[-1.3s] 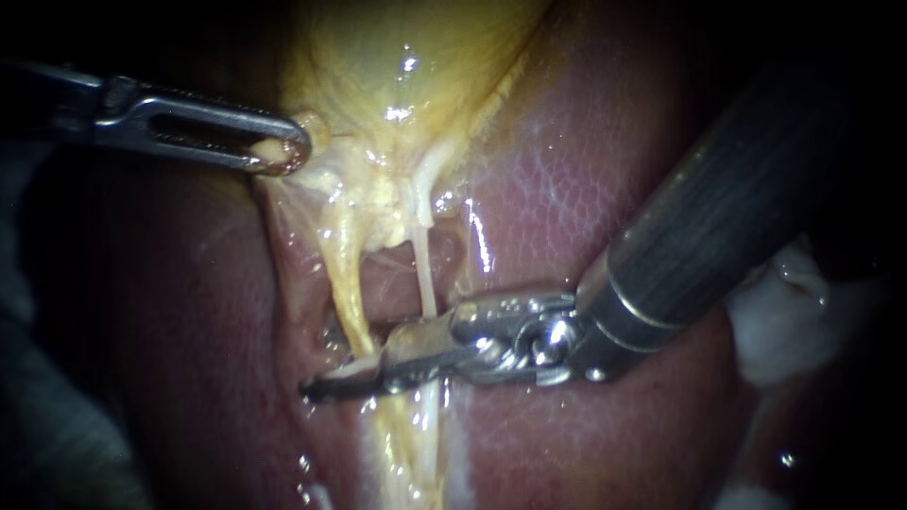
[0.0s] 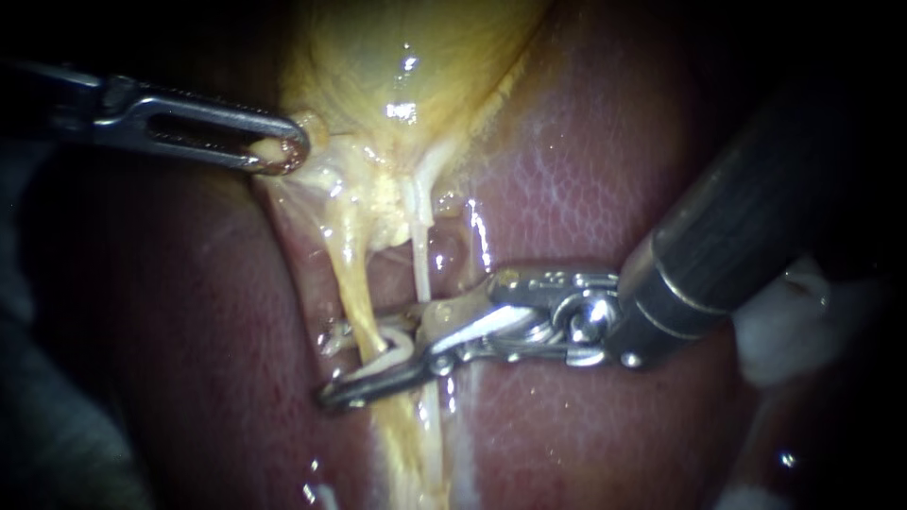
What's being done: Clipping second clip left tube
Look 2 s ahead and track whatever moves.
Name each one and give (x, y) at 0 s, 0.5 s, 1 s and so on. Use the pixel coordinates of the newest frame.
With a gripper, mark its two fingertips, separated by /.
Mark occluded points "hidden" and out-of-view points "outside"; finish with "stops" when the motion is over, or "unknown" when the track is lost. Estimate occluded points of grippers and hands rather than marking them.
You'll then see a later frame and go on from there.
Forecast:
white surgical clip: (367, 364) (370, 373) (372, 382) (366, 396) (357, 401)
right gripper: (322, 404)/(325, 347) (329, 417)/(326, 355) (337, 431)/(328, 363) (332, 445)/(319, 379) (314, 422)/(309, 393)

